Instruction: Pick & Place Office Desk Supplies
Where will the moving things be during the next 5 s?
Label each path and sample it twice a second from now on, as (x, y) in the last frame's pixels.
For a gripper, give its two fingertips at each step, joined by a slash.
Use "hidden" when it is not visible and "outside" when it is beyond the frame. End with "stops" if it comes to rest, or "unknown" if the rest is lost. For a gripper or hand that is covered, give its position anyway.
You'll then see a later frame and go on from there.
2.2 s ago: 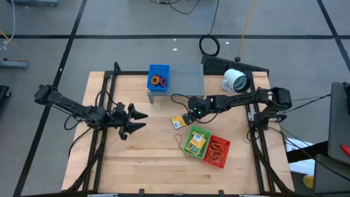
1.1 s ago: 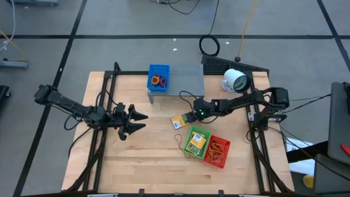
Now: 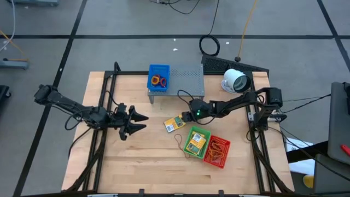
yellow packet: (174, 124) (174, 124) (174, 124) (174, 124) (174, 124) (173, 125) (168, 125) (167, 122) (178, 117) (193, 119) (207, 133)
robot's left gripper: (148, 118)/(146, 126) (148, 120)/(145, 128) (148, 120)/(145, 128) (148, 120)/(145, 128) (148, 120)/(145, 128) (148, 120)/(146, 128) (148, 121)/(146, 128) (149, 121)/(146, 128) (148, 121)/(146, 128) (149, 116)/(146, 123) (149, 111)/(147, 117)
robot's right gripper: (181, 119)/(181, 119) (179, 118)/(180, 118) (179, 119)/(183, 118) (181, 119)/(185, 119) (181, 120)/(185, 119) (179, 120)/(183, 120) (172, 122)/(172, 122) (168, 119)/(168, 119) (181, 113)/(181, 113) (198, 111)/(198, 111) (213, 128)/(213, 128)

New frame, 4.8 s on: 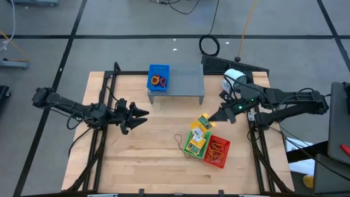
yellow packet: (202, 125) (214, 145) (207, 149) (199, 145) stops
robot's left gripper: (149, 113)/(147, 119) (149, 108)/(148, 114) (149, 106)/(148, 112) (149, 107)/(148, 112) (149, 108)/(148, 113) (149, 108)/(148, 113) (149, 108)/(148, 113) (149, 108)/(148, 113) (149, 108)/(148, 113) (149, 103)/(148, 108) (147, 97)/(147, 101)
robot's right gripper: (208, 119)/(208, 119) (217, 140)/(217, 140) (208, 146)/(208, 146) (201, 140)/(201, 140) (199, 141)/(199, 141) (198, 141)/(199, 140) (198, 140)/(199, 139) (198, 138)/(200, 136) (200, 134)/(202, 132) (198, 111)/(197, 109) (205, 106)/(202, 103)

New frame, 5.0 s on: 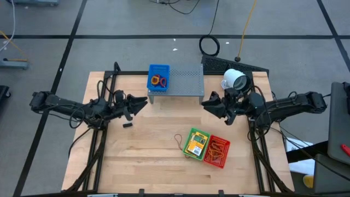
robot's left gripper: (147, 97)/(147, 101) (148, 99)/(147, 104) (150, 115)/(147, 122) (150, 118)/(146, 127) (122, 108)/(123, 117) (120, 107)/(121, 115) (121, 113)/(123, 121) (126, 125)/(129, 133) (128, 122)/(130, 130) (128, 120)/(131, 128) (125, 125)/(128, 132)
robot's right gripper: (205, 106)/(202, 103) (204, 111)/(201, 108) (187, 109)/(187, 105) (170, 119)/(170, 115) (173, 103)/(174, 99) (173, 103)/(174, 99) (173, 105)/(174, 101) (173, 107)/(174, 103) stops

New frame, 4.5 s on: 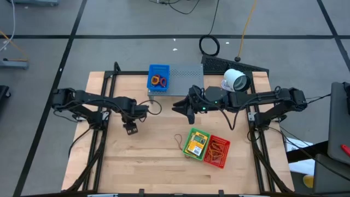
robot's left gripper: (128, 120)/(131, 128) (125, 125)/(128, 132) (123, 126)/(126, 131) (128, 130)/(128, 130) (143, 133)/(143, 134) (175, 132)/(175, 132) (201, 144)/(201, 144) (218, 157)/(218, 157) (220, 157)/(220, 157) (220, 150)/(220, 150) (219, 150)/(219, 151)
robot's right gripper: (172, 108)/(173, 104) (172, 108)/(173, 104) (172, 107)/(173, 103) (172, 107)/(172, 103) (181, 91)/(181, 87) (200, 80)/(200, 76) (213, 80)/(212, 75) (215, 81)/(215, 77) (220, 80)/(220, 75) stops

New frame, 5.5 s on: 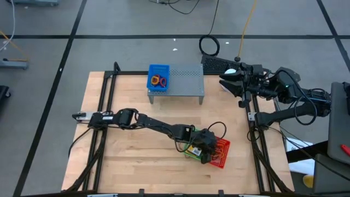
robot's left gripper: (216, 148)/(217, 154) (221, 150)/(222, 157) (217, 140)/(219, 148) (198, 132)/(203, 138) (185, 134)/(191, 139) (186, 145)/(193, 148) (186, 141)/(193, 144) (185, 141)/(192, 144) (182, 142)/(188, 145) (182, 145)/(189, 148) (184, 145)/(188, 147)
robot's right gripper: (221, 80)/(220, 75) (221, 80)/(220, 75) (222, 80)/(221, 75) (245, 74)/(244, 69) (239, 87)/(238, 82) stops

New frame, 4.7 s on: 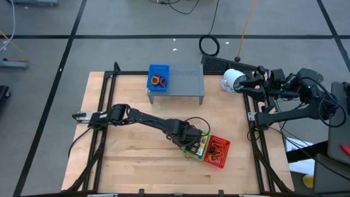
yellow packet: (199, 144) (198, 144) (197, 144) (196, 144) (200, 135) (201, 100) (192, 70) (184, 70) (183, 75) stops
green plastic basket: (196, 144) (196, 144) (196, 145) (196, 146) (201, 137) (201, 100) (194, 70) (186, 70) (185, 75) stops
robot's left gripper: (183, 144)/(190, 148) (186, 145)/(187, 146) (187, 147)/(187, 147) (186, 146)/(186, 146) (190, 136)/(191, 136) (192, 105)/(192, 105) (186, 78)/(186, 78) (175, 75)/(175, 75) (178, 81)/(178, 81) (174, 82)/(174, 82) (174, 82)/(175, 82)
robot's right gripper: (239, 88)/(238, 83) (239, 88)/(238, 83) (239, 89)/(238, 84) (238, 90)/(237, 85) (237, 90)/(236, 86) (236, 93)/(235, 88) (234, 94)/(234, 89) (227, 96)/(227, 91) (225, 97)/(224, 92) stops

